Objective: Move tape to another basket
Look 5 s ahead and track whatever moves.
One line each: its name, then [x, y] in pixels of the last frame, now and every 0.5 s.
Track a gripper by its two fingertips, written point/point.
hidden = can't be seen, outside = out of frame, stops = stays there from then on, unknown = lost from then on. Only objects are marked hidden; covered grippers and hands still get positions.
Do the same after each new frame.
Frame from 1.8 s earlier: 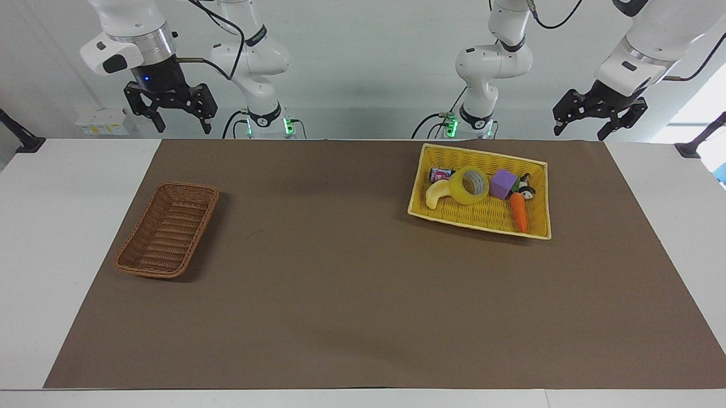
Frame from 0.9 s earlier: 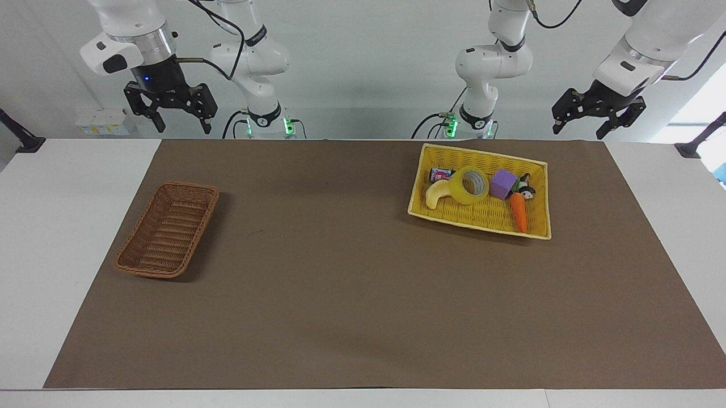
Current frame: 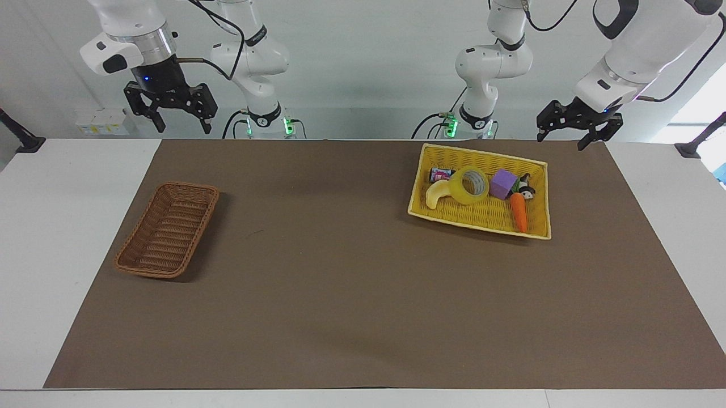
yellow tape roll: [468, 185] [468, 185] [468, 185] [468, 185] [468, 185] [468, 185] [464, 183] [478, 184] [489, 189] [473, 192] [434, 186]
robot's left gripper: [541, 140]/[579, 147] [525, 162]/[559, 175] [511, 177]/[542, 191] [491, 190]/[517, 204] [478, 192]/[498, 203] [473, 189]/[492, 199] [475, 192]/[482, 195] [500, 192]/[506, 195] [504, 195]/[511, 197] [471, 191]/[478, 191] [430, 180]/[437, 179]

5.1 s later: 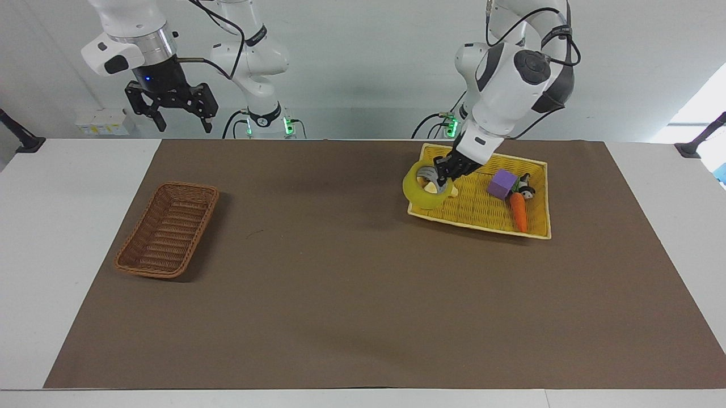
yellow tape roll: [427, 185] [381, 167] [359, 159] [331, 144] [316, 134] [302, 141] [286, 149] [242, 160] [180, 193] [156, 226] [157, 231]
robot's left gripper: [426, 178]/[433, 177] [394, 166]/[401, 165] [362, 156]/[369, 156] [341, 145]/[348, 146] [326, 136]/[333, 138] [319, 138]/[327, 141] [320, 129]/[349, 138] [386, 163]/[415, 161] [480, 186]/[512, 187] [531, 175]/[569, 178] [552, 152]/[593, 153]
robot's right gripper: [172, 125]/[215, 126] [213, 139]/[251, 132] [265, 142]/[293, 127] [290, 148]/[312, 132] [296, 147]/[317, 130] [305, 142]/[314, 136] [307, 140]/[307, 140] [262, 151]/[262, 151] [195, 184]/[195, 184] [170, 222]/[170, 222] [174, 230]/[174, 230]

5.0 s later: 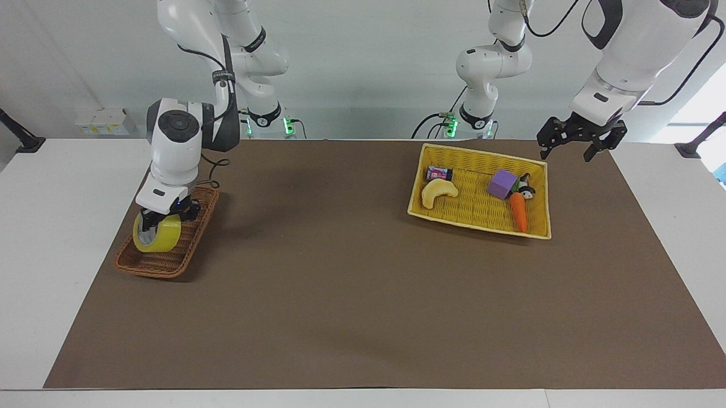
yellow tape roll: [157, 231] [164, 235] [169, 236] [174, 228] stops
robot's right gripper: [174, 230]/[174, 230] [176, 231]/[176, 231] [174, 233]/[185, 229] [161, 217]/[195, 209] [172, 196]/[210, 191] [200, 175]/[237, 178] [178, 129]/[217, 136] [165, 115]/[204, 123] stops

